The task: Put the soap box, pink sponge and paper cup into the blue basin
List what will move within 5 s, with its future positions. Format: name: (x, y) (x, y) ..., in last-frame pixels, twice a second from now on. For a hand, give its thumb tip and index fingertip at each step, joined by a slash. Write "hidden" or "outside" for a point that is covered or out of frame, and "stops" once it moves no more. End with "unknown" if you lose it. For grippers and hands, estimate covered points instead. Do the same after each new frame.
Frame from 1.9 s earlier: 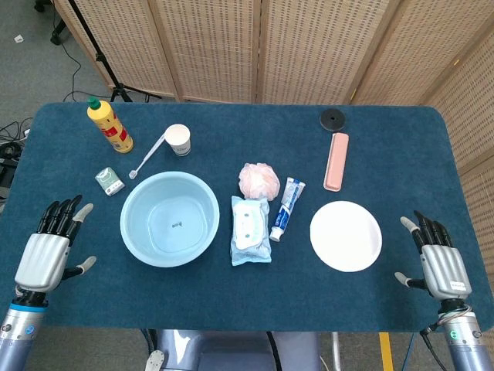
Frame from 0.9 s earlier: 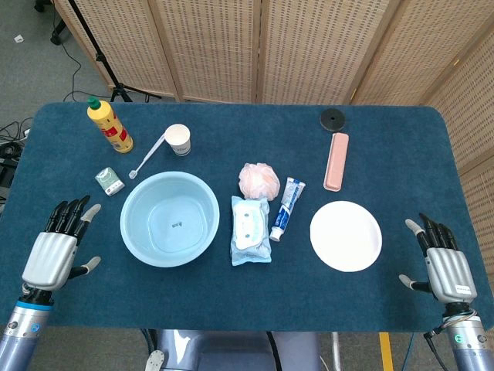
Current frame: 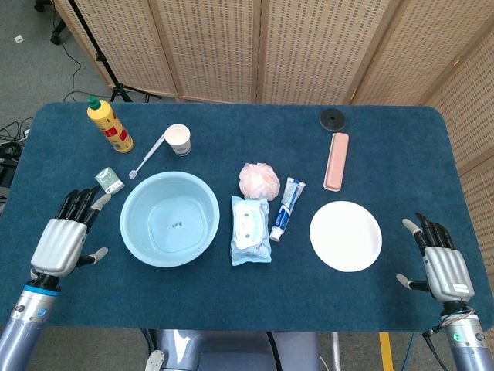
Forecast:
left robot hand: (107, 249)/(110, 195) (120, 212)/(127, 155) (131, 176)/(137, 124) (129, 179)/(139, 132) (99, 200)/(111, 155) (90, 202)/(103, 158) (96, 202)/(110, 161) (105, 202)/(118, 166) (106, 199)/(118, 168) (107, 197)/(117, 169) (110, 190)/(121, 162)

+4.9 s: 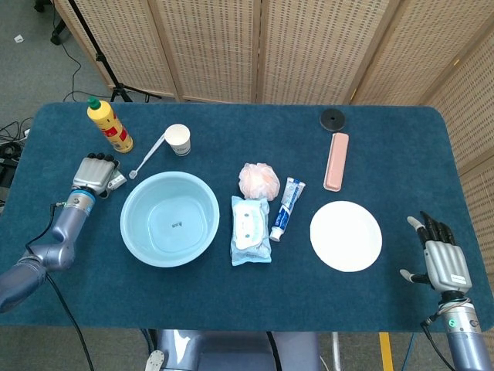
small green soap box: (113, 177) (126, 166) (158, 184) (167, 231) (164, 241) stops
left robot hand: (108, 192)/(119, 165) (120, 180)/(132, 152) (148, 198)/(165, 167) (155, 212)/(176, 174) (137, 218)/(154, 175) (117, 235)/(122, 192) (107, 241)/(107, 198) (104, 238)/(102, 194) (103, 237)/(100, 192) (107, 238)/(106, 195) (112, 239)/(113, 197)
right robot hand: (401, 271)/(408, 217) (399, 271)/(407, 217) (400, 269)/(409, 216) (402, 269)/(411, 216) (400, 270)/(409, 216) (391, 267)/(397, 213) (353, 246)/(349, 193) (293, 227)/(277, 178) (253, 217)/(228, 174) (262, 204)/(239, 162) (269, 198)/(253, 162)

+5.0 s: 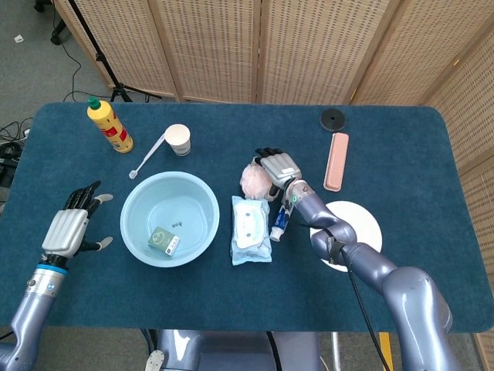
pink bath sponge: (259, 182) (257, 193) (259, 189) (252, 185) (216, 205) (193, 220) (162, 215) (160, 208) stops
left robot hand: (112, 239)/(113, 197) (113, 239)/(115, 197) (113, 239)/(113, 196) (115, 241)/(117, 200) (111, 240)/(113, 198) (110, 240)/(111, 198) (110, 239)/(111, 197) (110, 240)/(110, 199) (109, 239)/(109, 196) (111, 237)/(113, 195) (115, 226)/(118, 183)
right robot hand: (269, 198)/(253, 162) (267, 207)/(254, 178) (269, 202)/(254, 172) (263, 196)/(245, 164) (229, 217)/(210, 182) (206, 233)/(187, 194) (215, 226)/(192, 185) (285, 217)/(269, 171) (360, 250)/(358, 203) (366, 259)/(365, 214) (371, 266)/(372, 221)

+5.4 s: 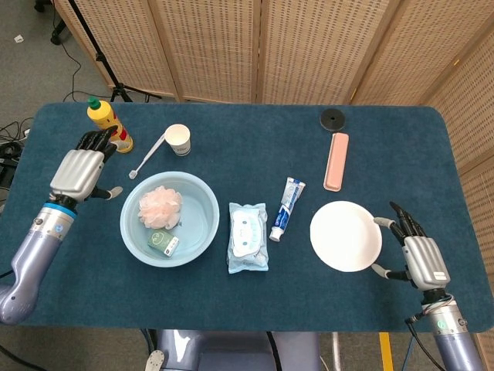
left robot hand: (121, 189)/(127, 145) (136, 159)/(143, 118) (156, 157)/(164, 120) (167, 160)/(176, 127) (167, 159)/(175, 130) (167, 159)/(174, 132) (170, 159)/(176, 135) (172, 158)/(178, 139) (170, 153)/(174, 140) (170, 151)/(174, 139) (172, 144)/(177, 128)
right robot hand: (372, 265)/(374, 220) (377, 263)/(380, 217) (383, 261)/(387, 214) (387, 259)/(394, 212) stops

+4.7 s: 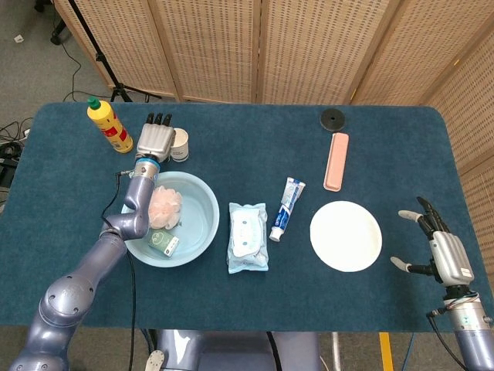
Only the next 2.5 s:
white paper cup: (178, 145) (182, 133) (193, 147) (178, 182) (183, 211) (190, 221)
left robot hand: (171, 151)/(174, 138) (173, 139)/(178, 122) (178, 152)/(184, 139) (162, 189)/(169, 177) (152, 215)/(163, 191) (135, 229)/(144, 192)
right robot hand: (391, 258)/(399, 213) (390, 259)/(397, 213) (387, 260)/(394, 213) (385, 261)/(392, 214) (383, 262)/(389, 215) (382, 263)/(387, 216)

